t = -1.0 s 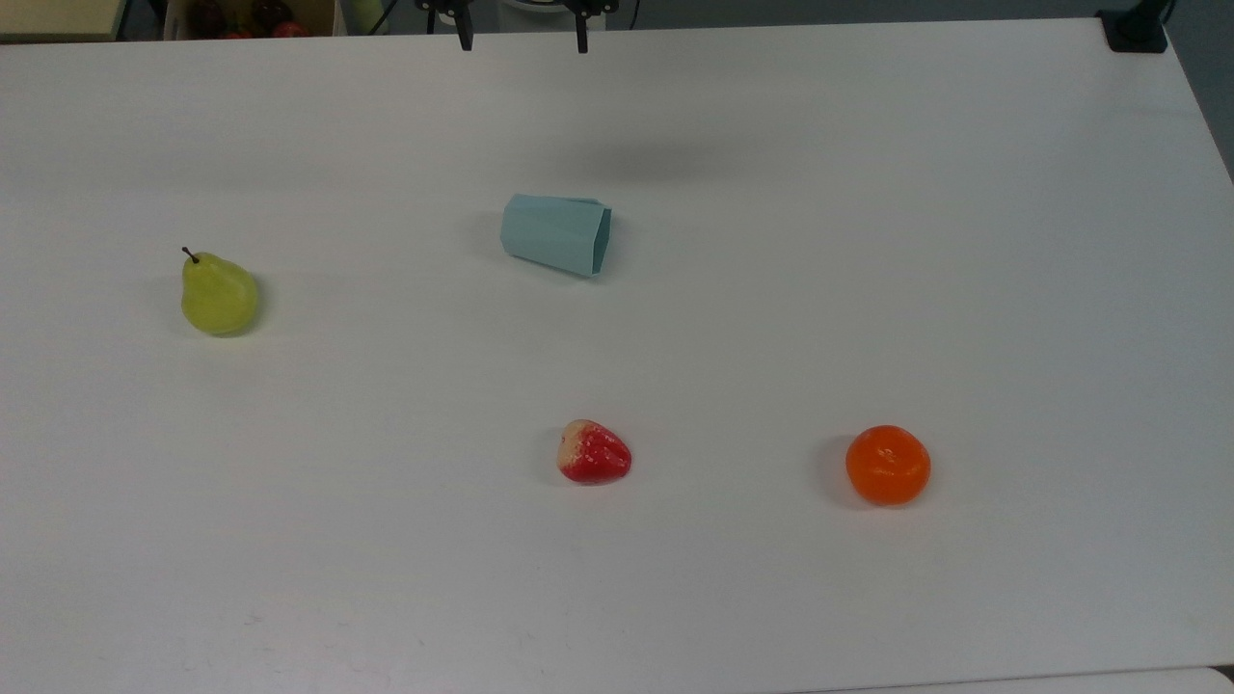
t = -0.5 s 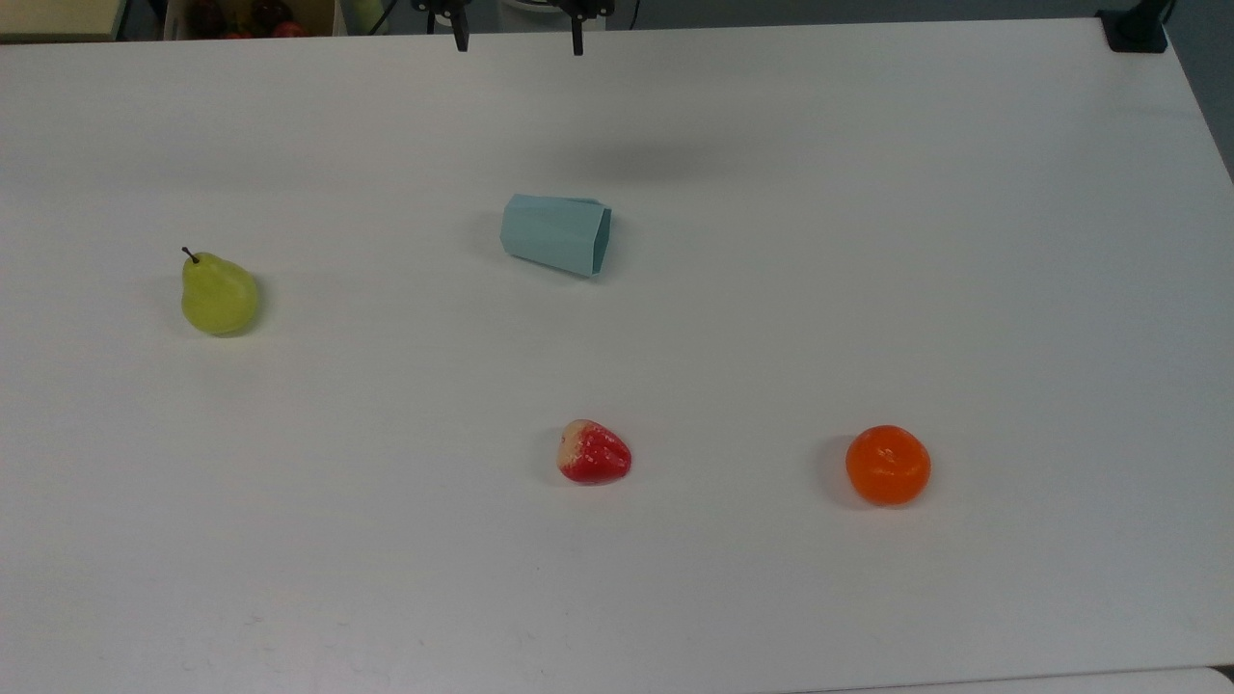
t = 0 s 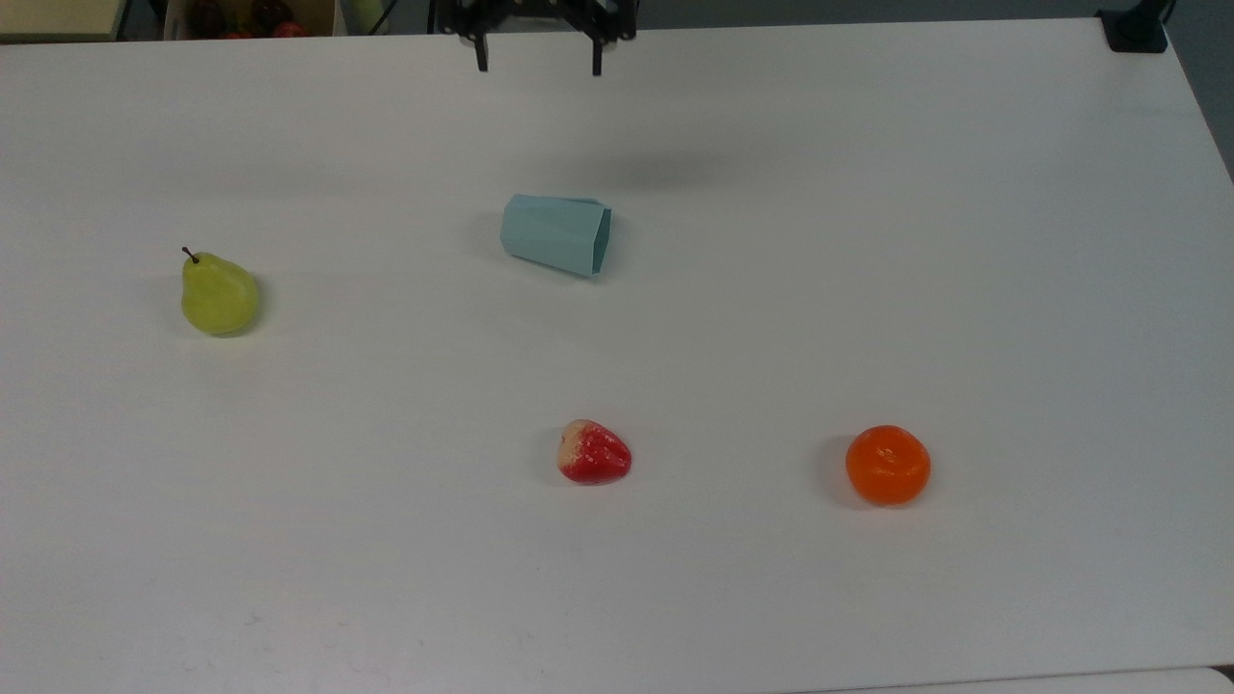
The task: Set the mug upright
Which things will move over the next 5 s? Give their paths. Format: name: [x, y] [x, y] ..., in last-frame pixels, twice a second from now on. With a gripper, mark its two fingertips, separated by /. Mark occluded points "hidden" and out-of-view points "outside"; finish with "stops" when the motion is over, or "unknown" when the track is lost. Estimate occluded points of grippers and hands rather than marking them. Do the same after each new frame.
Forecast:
teal faceted mug: [555, 233] [555, 233] [555, 233] [555, 233] [553, 231] [549, 223] [540, 211] [594, 240] [668, 263] [664, 271] [660, 274]
black two-finger gripper: [482, 69]/[596, 73] [546, 132]/[643, 153] [575, 191]/[650, 225] [545, 210]/[595, 247] [532, 206]/[562, 230] [527, 207]/[535, 215] [513, 195]/[521, 203] [559, 233]/[567, 237] [627, 272]/[637, 268] [627, 291]/[638, 283] [598, 295]/[673, 258]

